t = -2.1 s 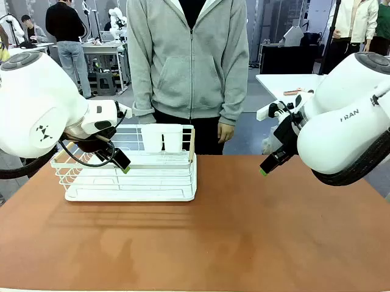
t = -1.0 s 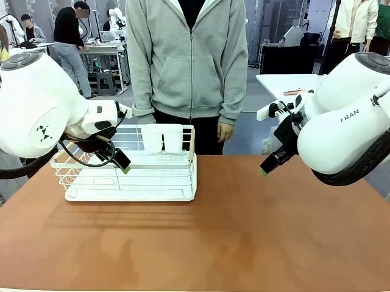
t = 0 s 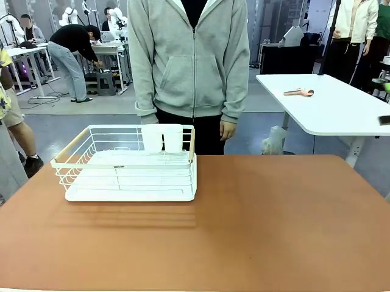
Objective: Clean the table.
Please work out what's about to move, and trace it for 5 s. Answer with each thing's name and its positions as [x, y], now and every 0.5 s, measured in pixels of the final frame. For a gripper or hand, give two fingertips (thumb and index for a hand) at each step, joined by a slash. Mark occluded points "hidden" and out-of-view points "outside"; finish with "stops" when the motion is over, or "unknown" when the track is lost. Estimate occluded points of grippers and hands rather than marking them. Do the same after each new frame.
pink lint roller: [300, 92] [300, 92] [300, 92] [301, 92] [303, 91] [260, 92] [215, 92] [208, 100] [254, 104] [284, 106] [288, 109]
hand on the left: [156, 134]/[152, 141] [159, 135]/[155, 142] [168, 135]/[164, 143] [188, 133]/[185, 142] [211, 131]/[208, 140] [222, 108]/[221, 117] [211, 90]/[212, 98] [191, 102]/[196, 112] [171, 124]/[171, 134] [164, 134]/[160, 141] [165, 133]/[161, 141]
hand on the right: [221, 134]/[221, 141] [225, 132]/[225, 138] [241, 122]/[242, 128] [263, 108]/[262, 113] [286, 92]/[283, 96] [257, 90]/[255, 94] [220, 86]/[218, 92] [212, 94]/[209, 102] [256, 99]/[251, 109] [286, 101]/[280, 111] [290, 102]/[283, 113]
robot's right gripper: [382, 121]/outside outside outside stops

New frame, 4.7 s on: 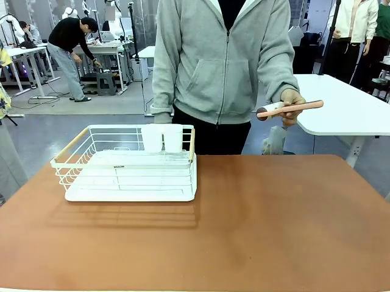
pink lint roller: [285, 109] [290, 108] [290, 110] [288, 112] [290, 109] [292, 108] [294, 109] stops
hand on the left: [168, 134]/[163, 142] [164, 133]/[160, 141] [171, 134]/[167, 142] [172, 134]/[167, 142] [170, 134]/[166, 142] [169, 134]/[165, 142] [170, 134]/[166, 142] [170, 134]/[166, 142] [166, 135]/[162, 143] [156, 137]/[153, 146] [146, 140]/[144, 148]
hand on the right: [288, 103]/[281, 113] [292, 102]/[285, 113] [291, 104]/[284, 115] [289, 105]/[283, 116] [291, 102]/[284, 114] [293, 101]/[286, 114] [294, 102]/[288, 114] [295, 102]/[289, 113] [287, 108]/[282, 118] [264, 124]/[263, 133] [242, 141]/[243, 148]
robot's right gripper: outside outside outside [375, 117]/[368, 81] [336, 116]/[325, 83] [320, 118]/[312, 86] [312, 115]/[306, 90] [307, 107]/[305, 98] stops

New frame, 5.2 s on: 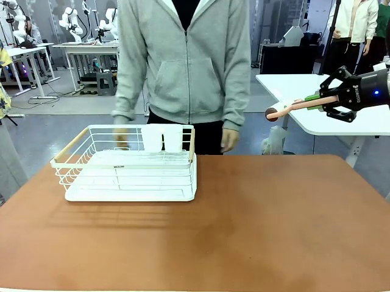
white wire dish rack: [127, 164] [127, 163] [134, 154] [167, 127] [196, 104] [210, 102] [203, 104] [190, 104] [184, 104] [187, 105] [191, 105]
pink lint roller: [296, 107] [296, 107] [296, 107] [296, 107] [296, 107] [296, 107] [294, 108] [258, 129] [241, 142] [235, 148] [226, 156]
hand on the left: [127, 141]/[125, 150] [87, 137]/[82, 153] [96, 133]/[92, 151] [128, 112]/[123, 127] [157, 95]/[150, 107] [167, 92]/[161, 102] [159, 96]/[154, 108] [147, 97]/[143, 109] [141, 96]/[137, 109] [146, 96]/[141, 110] [150, 96]/[145, 110]
hand on the right: [222, 145]/[222, 152] [199, 145]/[205, 159] [189, 137]/[202, 152] [217, 116]/[226, 130] [240, 99]/[247, 112] [251, 97]/[254, 105] [246, 99]/[250, 109] [231, 99]/[236, 109] [224, 100]/[230, 110] [228, 101]/[234, 111] [233, 98]/[237, 110]
robot's right gripper: [308, 107]/[306, 100] [308, 107]/[306, 100] [308, 107]/[306, 100] [308, 107]/[306, 100] [308, 107]/[306, 100] [308, 107]/[306, 100] [307, 107]/[306, 100] [269, 120]/[266, 115] [248, 138]/[244, 134] [248, 140]/[245, 136] [236, 152]/[232, 149]

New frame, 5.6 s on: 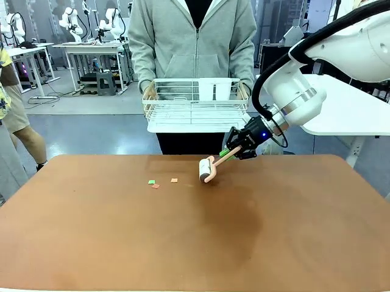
white wire dish rack: [197, 105] [198, 105] [198, 106] [196, 107] [192, 108] [189, 108] [182, 109] [177, 111] [175, 120] [183, 148] [186, 163]
pink lint roller: [215, 165] [203, 171] [175, 178] [161, 176] [183, 166] [204, 156] [264, 153] [307, 153] stops
green paper scrap: [152, 182] [152, 182] [152, 182] hidden hidden [195, 159] [251, 159] [295, 159] stops
salmon paper scrap: [155, 186] [155, 186] [155, 186] hidden hidden [200, 165] [258, 164] [302, 164] stops
orange paper scrap: [174, 180] [174, 180] [174, 180] hidden hidden [199, 152] [253, 151] [295, 151] stops
hand on the left: [156, 96]/[151, 110] [157, 96]/[151, 110] [157, 97]/[152, 111] [156, 98]/[151, 112] [154, 99]/[148, 113] [152, 100]/[146, 114] [144, 101]/[138, 115] [136, 103]/[131, 117] [130, 110]/[126, 125] [130, 131]/[124, 146] [127, 141]/[121, 153]
hand on the right: [238, 96]/[241, 109] [239, 96]/[242, 109] [239, 96]/[242, 110] [238, 97]/[241, 110] [234, 98]/[239, 111] [231, 99]/[236, 112] [227, 100]/[232, 114] [222, 101]/[229, 115] [222, 107]/[228, 120] [238, 129]/[244, 143] [249, 141]/[252, 153]
robot's right gripper: [224, 160]/[221, 156] [217, 167]/[213, 163] [186, 172]/[182, 169] [153, 176]/[149, 172] [148, 171]/[144, 168] [199, 147]/[194, 144] [284, 135]/[277, 135] [319, 143]/[312, 142] [317, 139]/[310, 139] stops

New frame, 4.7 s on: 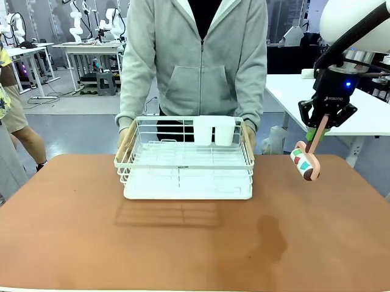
white wire dish rack: [186, 159] [186, 166] stops
pink lint roller: [308, 155] [308, 155] [308, 155] [308, 155] [308, 149] [308, 142] [306, 145] [302, 155] [299, 165] [300, 167] [301, 172]
orange paper scrap: [297, 152] [297, 152] [297, 152] [297, 152] [304, 151] [311, 151] [313, 156] [310, 165] [307, 175] [308, 176] [307, 172]
hand on the left: [130, 140]/[123, 155] [126, 142]/[119, 152] [143, 143]/[138, 152] [175, 144]/[172, 153] [165, 142]/[163, 152] [145, 140]/[142, 149] [145, 139]/[142, 149] [158, 140]/[156, 149] [172, 140]/[169, 150] [168, 139]/[165, 148] [163, 137]/[160, 145]
hand on the right: [244, 137]/[250, 153] [253, 143]/[254, 153] [251, 145]/[251, 153] [241, 145]/[243, 153] [225, 142]/[228, 150] [208, 138]/[210, 147] [210, 137]/[211, 146] [224, 138]/[225, 146] [239, 138]/[239, 147] [236, 138]/[236, 146] [229, 137]/[229, 145]
robot's right gripper: [317, 139]/[310, 139] [317, 139]/[310, 139] [317, 139]/[310, 139] [317, 139]/[310, 139] [317, 139]/[310, 139] [322, 134]/[315, 132] [310, 134]/[307, 129] [310, 153]/[307, 148] [308, 158]/[305, 154] [310, 163]/[304, 152] [314, 166]/[305, 152]

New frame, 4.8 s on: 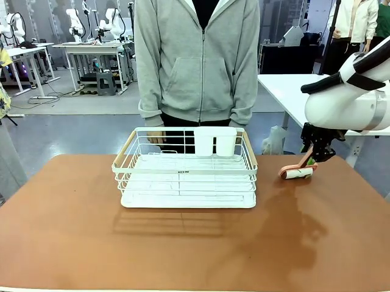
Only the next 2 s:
pink lint roller: [300, 167] [302, 178] stops
orange paper scrap: [308, 176] [307, 166] stops
robot's right gripper: [314, 166]/[302, 146] [324, 172]/[310, 153] [327, 171]/[311, 150] stops

